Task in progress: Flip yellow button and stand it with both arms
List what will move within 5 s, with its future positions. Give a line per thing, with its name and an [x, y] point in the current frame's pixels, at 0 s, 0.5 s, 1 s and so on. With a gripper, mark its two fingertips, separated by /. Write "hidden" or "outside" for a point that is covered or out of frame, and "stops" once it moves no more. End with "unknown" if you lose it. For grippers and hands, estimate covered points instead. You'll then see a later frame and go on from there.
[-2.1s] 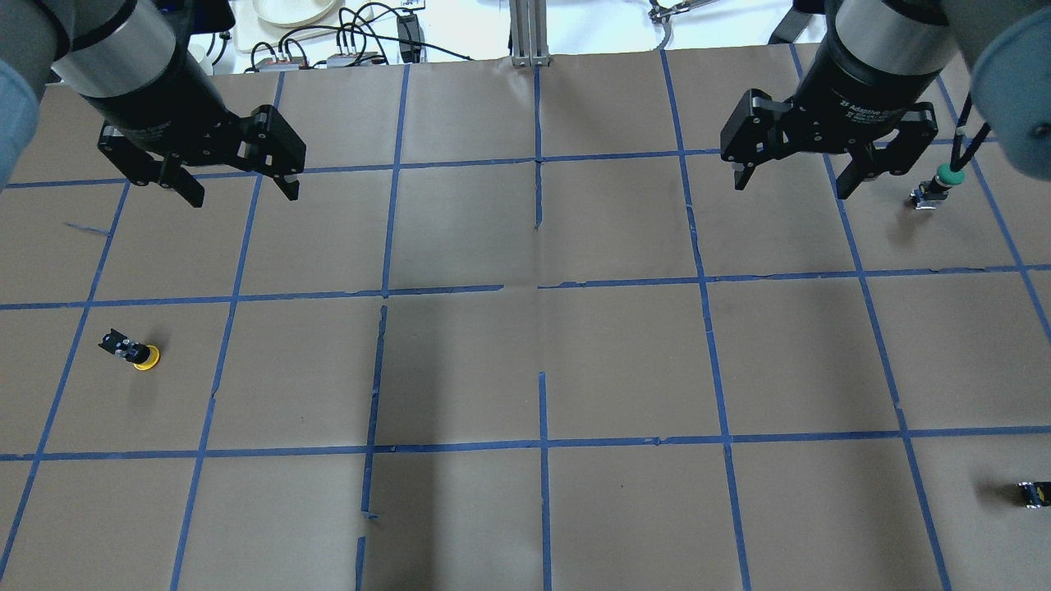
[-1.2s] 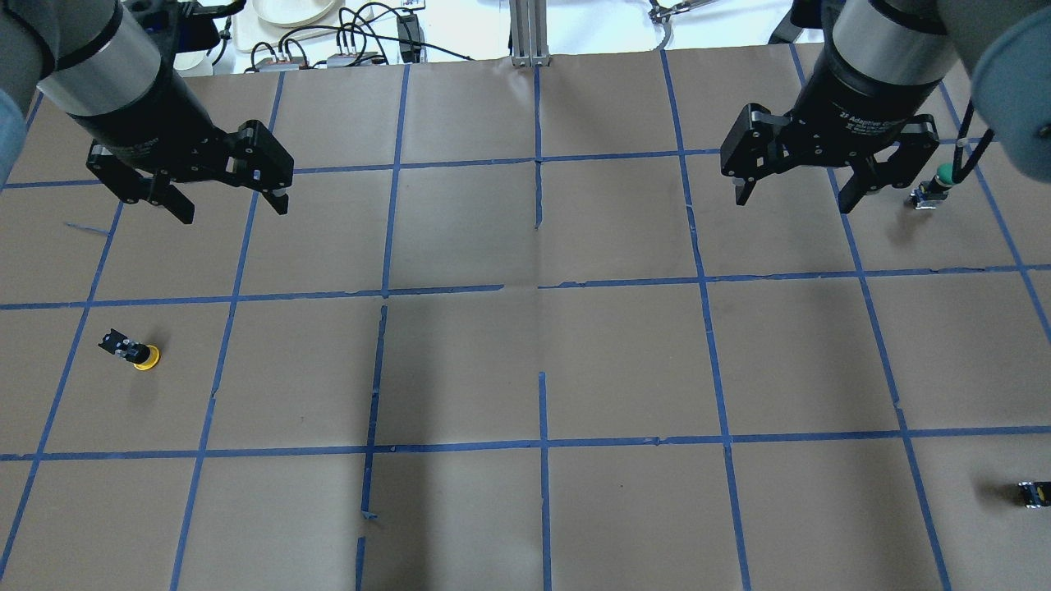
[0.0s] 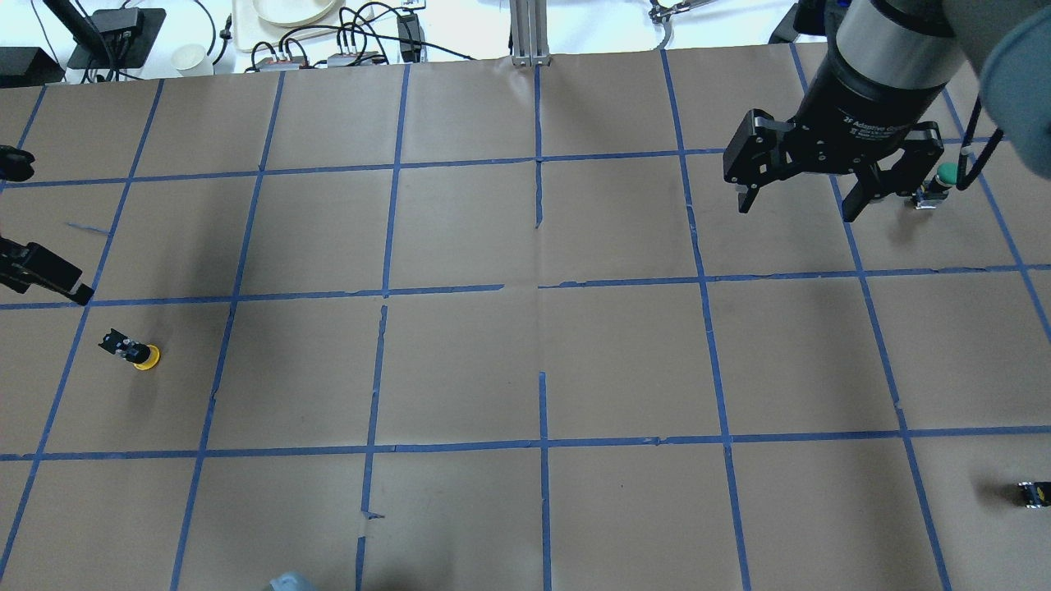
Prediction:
yellow push button: [131, 350] [131, 350] [131, 350] [131, 350] [131, 349] [137, 340] [179, 309] [274, 235] [361, 169] [442, 111] [521, 54]
robot's left gripper: [28, 288]/[85, 298] [63, 307]/[110, 323] [84, 316]/[131, 337] [104, 332]/[148, 355] [117, 341]/[144, 355] [114, 334]/[135, 345] [157, 309]/[176, 315] [244, 244]/[258, 238] [375, 157]/[380, 132] [462, 95]/[460, 58] [511, 66]/[503, 23]
robot's right gripper: [745, 205]/[840, 215] [746, 206]/[841, 215] [747, 206]/[842, 215] [748, 206]/[843, 216] [747, 205]/[842, 215] [747, 204]/[842, 215] [748, 200]/[842, 210] [751, 203]/[846, 212] [772, 196]/[870, 211] [742, 157]/[821, 214] [740, 78]/[778, 168]

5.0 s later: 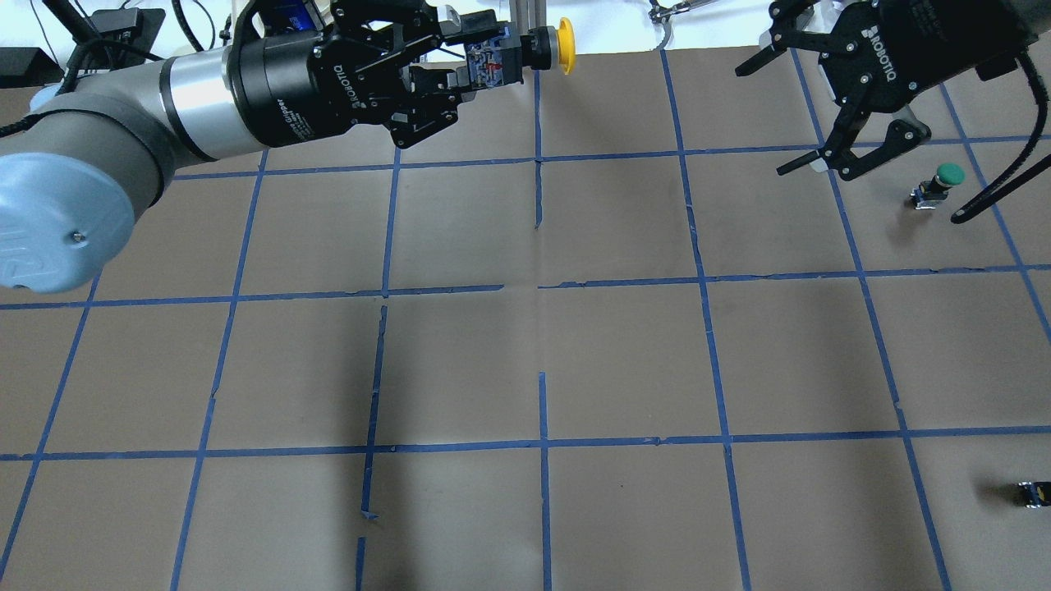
yellow push button: [521, 54] [525, 49] [529, 45] [532, 41] [532, 41] [532, 41] [534, 42] [534, 52] [567, 48] [608, 41] [650, 37]
robot's left gripper: [510, 67]/[503, 24] [517, 53]/[508, 10] [522, 56]/[514, 12] [523, 53]/[514, 10] [523, 53]/[514, 10] [523, 53]/[514, 10] [523, 54]/[514, 11] [524, 63]/[515, 21] [524, 69]/[516, 27] [515, 102]/[495, 6] [471, 186]/[490, 121]
robot's right gripper: [741, 80]/[780, 170] [710, 18]/[726, 122] outside/[662, 103] outside/[621, 108] outside/[592, 116] outside/[578, 106] [550, 2]/[569, 99] [548, 23]/[560, 83] [551, 26]/[561, 79] [558, 23]/[569, 77] [664, 16]/[673, 65]

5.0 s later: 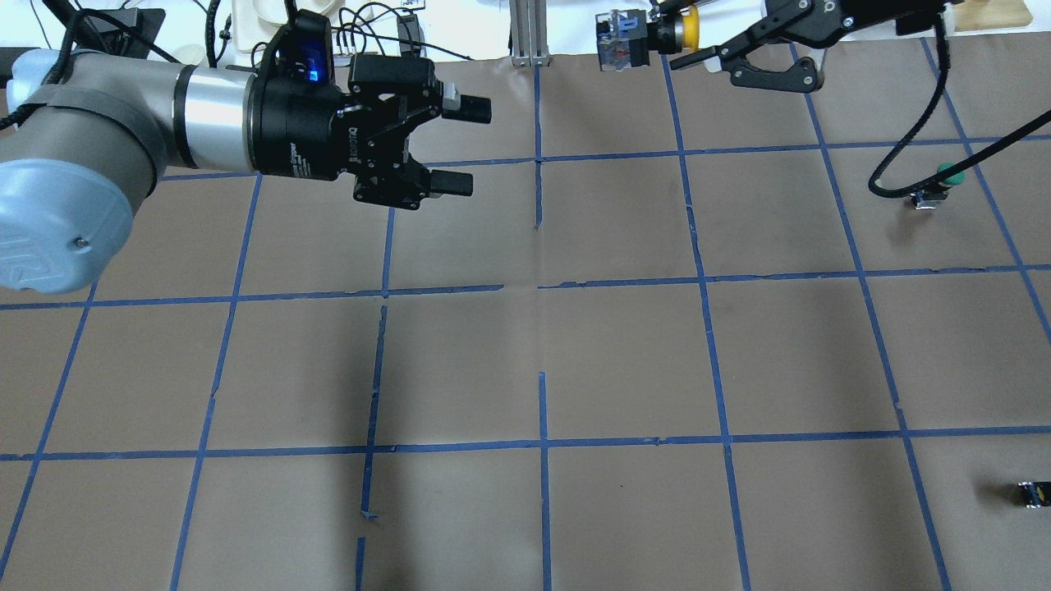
yellow push button: [647, 34] [728, 103] [810, 171] [891, 240] [926, 266] [964, 276] [977, 274] [985, 280] [978, 286] [976, 295] [976, 301]
robot's left gripper: [475, 182]/[493, 116] [347, 239]/[397, 204] [245, 215]/[315, 200] [213, 200]/[295, 196] stops
robot's right gripper: [660, 14]/[669, 63] [743, 108]/[763, 141] [816, 192]/[843, 215] [887, 226]/[916, 247] [922, 252]/[949, 272] [965, 257]/[993, 277] [979, 253]/[1005, 273] [986, 259]/[1010, 279] [975, 263]/[998, 282] [976, 275]/[999, 294] [981, 282]/[1003, 302]

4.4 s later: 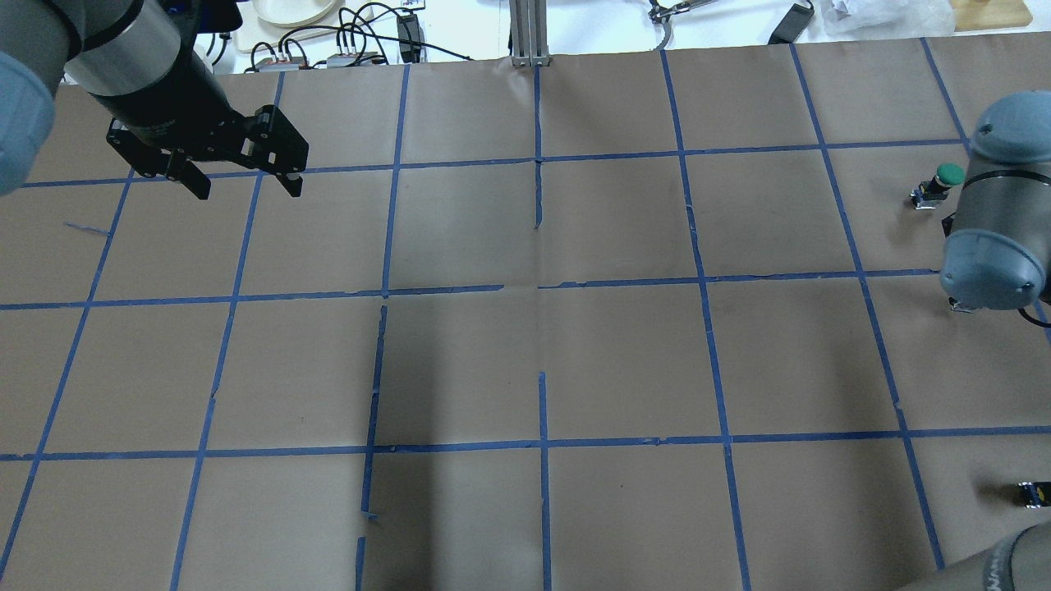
yellow push button: [975, 294] [976, 300] [977, 306] [977, 310] stops
robot's right gripper: [975, 273]/[997, 292] [981, 282]/[1003, 301] [979, 286]/[1001, 306] [977, 290]/[1000, 309] [969, 288]/[1007, 319] [969, 269]/[1026, 313] [946, 247]/[1013, 286] [848, 194]/[925, 222] [739, 171]/[824, 198] [731, 206]/[822, 229] [732, 217]/[824, 237]

